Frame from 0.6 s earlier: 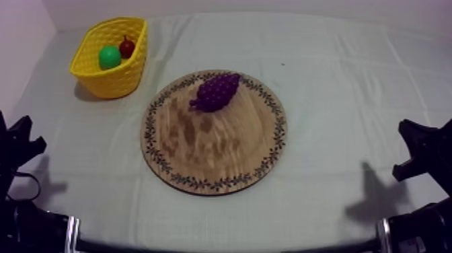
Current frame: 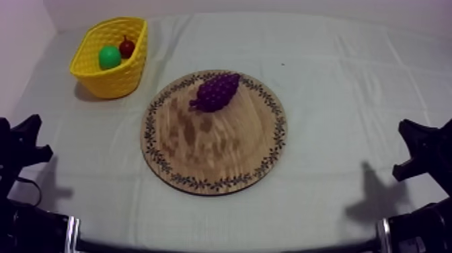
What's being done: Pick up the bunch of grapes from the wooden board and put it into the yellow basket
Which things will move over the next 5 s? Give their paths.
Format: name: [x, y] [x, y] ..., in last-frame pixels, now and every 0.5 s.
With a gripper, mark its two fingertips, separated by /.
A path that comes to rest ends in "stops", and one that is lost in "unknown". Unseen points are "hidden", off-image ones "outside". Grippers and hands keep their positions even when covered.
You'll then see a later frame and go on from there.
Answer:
purple grape bunch: [216, 93] [216, 93] [216, 93] [216, 93] [216, 93] [216, 93] [216, 93] [216, 93] [201, 86] [183, 79] [130, 47]
robot's left gripper: [42, 121]/[42, 121] [33, 89]/[33, 89] [58, 30]/[58, 30] [144, 16]/[144, 16] [207, 40]/[207, 40] [196, 50]/[230, 71] [194, 67]/[231, 92] [199, 80]/[231, 106] [206, 87]/[227, 106] [192, 78]/[212, 97] [126, 51]/[145, 69]

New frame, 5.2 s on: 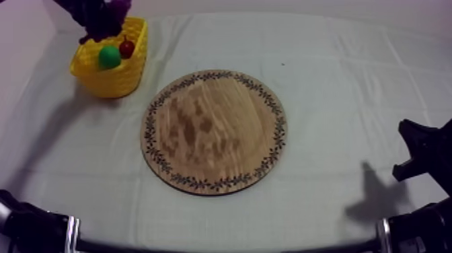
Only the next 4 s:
purple grape bunch: [107, 20] [103, 35] [107, 46] [111, 57] [114, 66] stops
robot's left gripper: [103, 23]/[124, 38] [98, 36]/[120, 45] [97, 45]/[121, 53] [83, 35]/[118, 43] [49, 15]/[67, 15] [24, 45]/[24, 45] [32, 108]/[32, 108] [35, 117]/[35, 117] [35, 120]/[36, 120]

